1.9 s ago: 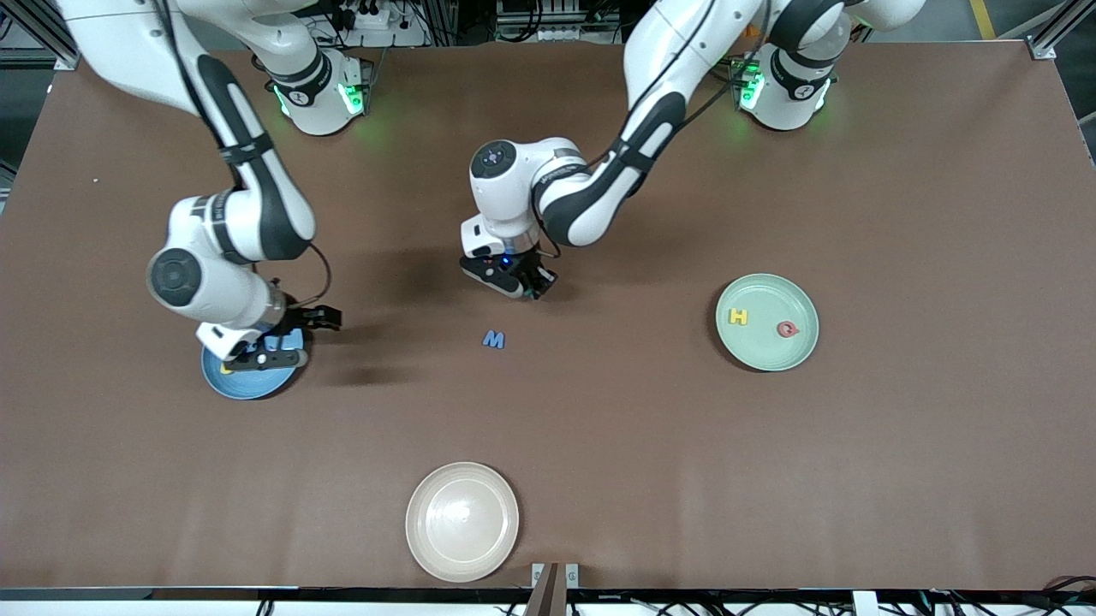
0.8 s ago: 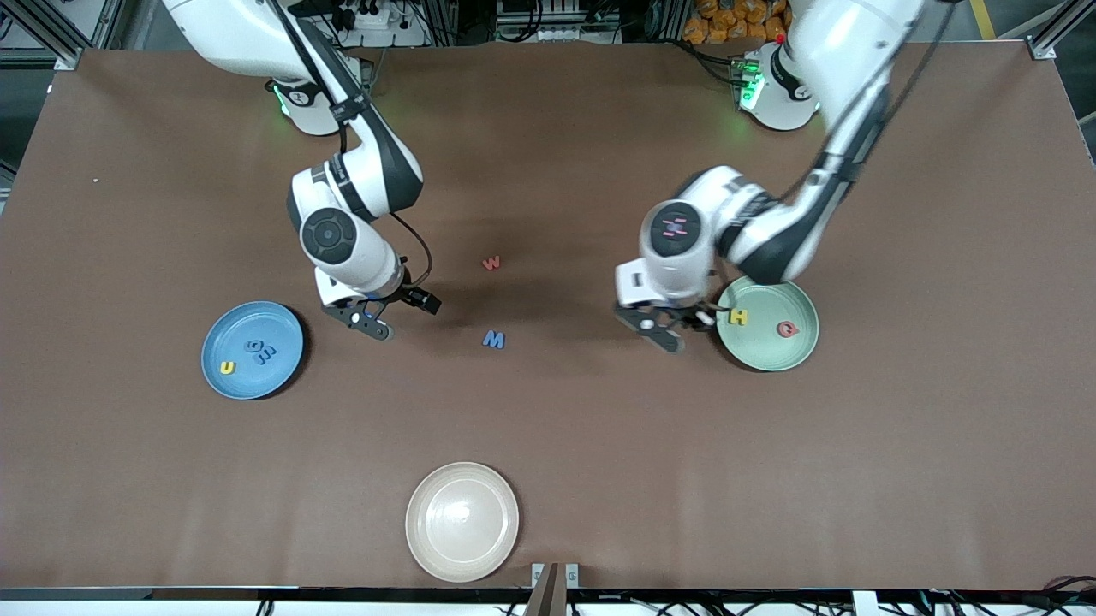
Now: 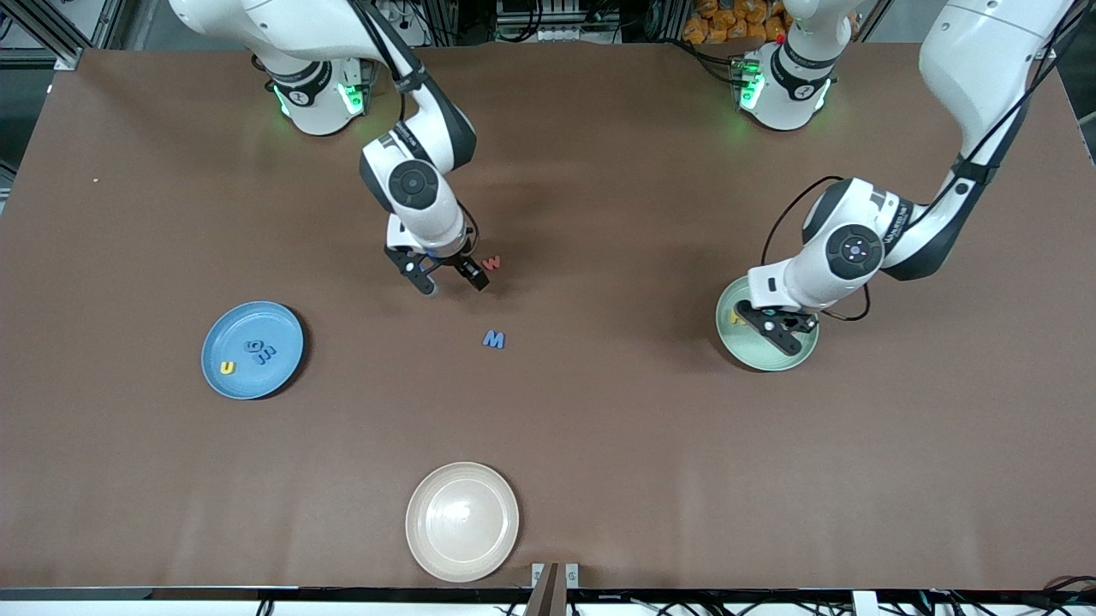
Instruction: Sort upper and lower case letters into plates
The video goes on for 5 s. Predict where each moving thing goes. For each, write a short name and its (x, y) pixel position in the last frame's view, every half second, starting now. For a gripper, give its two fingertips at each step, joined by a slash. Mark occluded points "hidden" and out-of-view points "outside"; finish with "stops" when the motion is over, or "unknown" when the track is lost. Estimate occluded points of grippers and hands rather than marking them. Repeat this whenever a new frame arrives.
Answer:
robot's left gripper: (761, 312)/(772, 321) (748, 307)/(768, 323) (744, 308)/(781, 337) (759, 336)/(804, 363) (760, 341)/(808, 368) (756, 340)/(803, 367) (706, 338)/(754, 359) (615, 342)/(664, 358) (593, 355)/(641, 367) (561, 364)/(608, 371) (530, 351)/(575, 356)
robot's right gripper: (448, 254)/(477, 283) (467, 253)/(492, 282) (478, 251)/(503, 281) (478, 252)/(503, 281) (476, 252)/(501, 281) (482, 258)/(499, 277) (492, 259)/(500, 267) (459, 280)/(468, 288) (352, 315)/(363, 322) (257, 332)/(270, 338) (230, 333)/(259, 342)

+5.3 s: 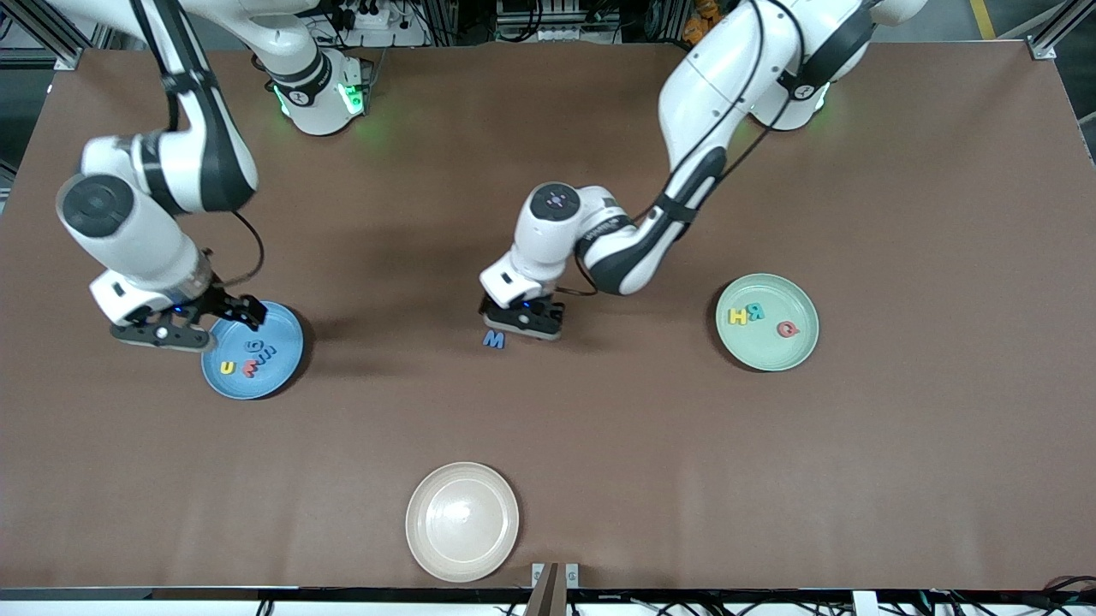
blue uppercase letter M: (493, 339) (493, 339) (493, 339) (493, 339) (493, 339) (493, 339) (497, 343) (519, 360) (538, 370) hidden hidden
robot's left gripper: (493, 327)/(537, 336) (468, 324)/(510, 338) (476, 333)/(516, 350) (478, 336)/(517, 353) (479, 339)/(504, 350) (479, 340)/(498, 348) (478, 340)/(497, 348) (507, 365)/(526, 371) (542, 369)/(562, 375) (616, 362)/(636, 371) (699, 328)/(719, 337)
robot's right gripper: (201, 320)/(254, 327) (119, 283)/(183, 280) (66, 252)/(139, 240) (19, 232)/(96, 222) (17, 224)/(91, 225) (14, 224)/(88, 225) (3, 223)/(79, 226) outside/(74, 226) outside/(75, 227) (11, 229)/(85, 229) (16, 231)/(90, 230)

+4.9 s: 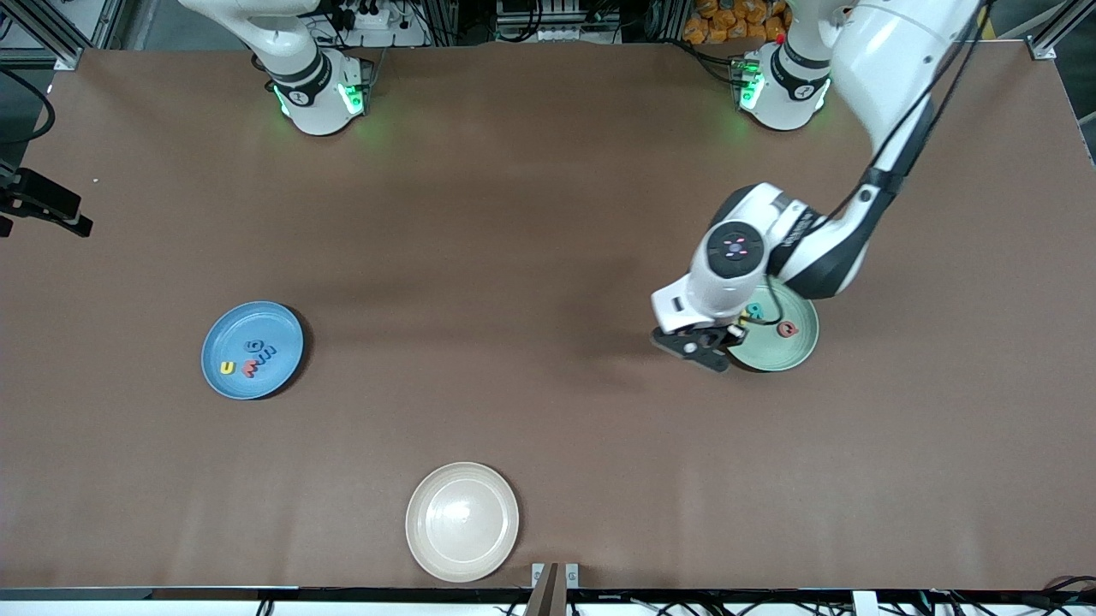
robot's left gripper: (689, 332)/(709, 341) (763, 317)/(783, 326) (759, 308)/(783, 320) (758, 309)/(802, 330) (798, 330)/(851, 347) (878, 340)/(948, 345) (916, 316)/(996, 316) (905, 314)/(982, 314) (902, 313)/(979, 314) (900, 311)/(972, 307) (910, 308)/(982, 300)

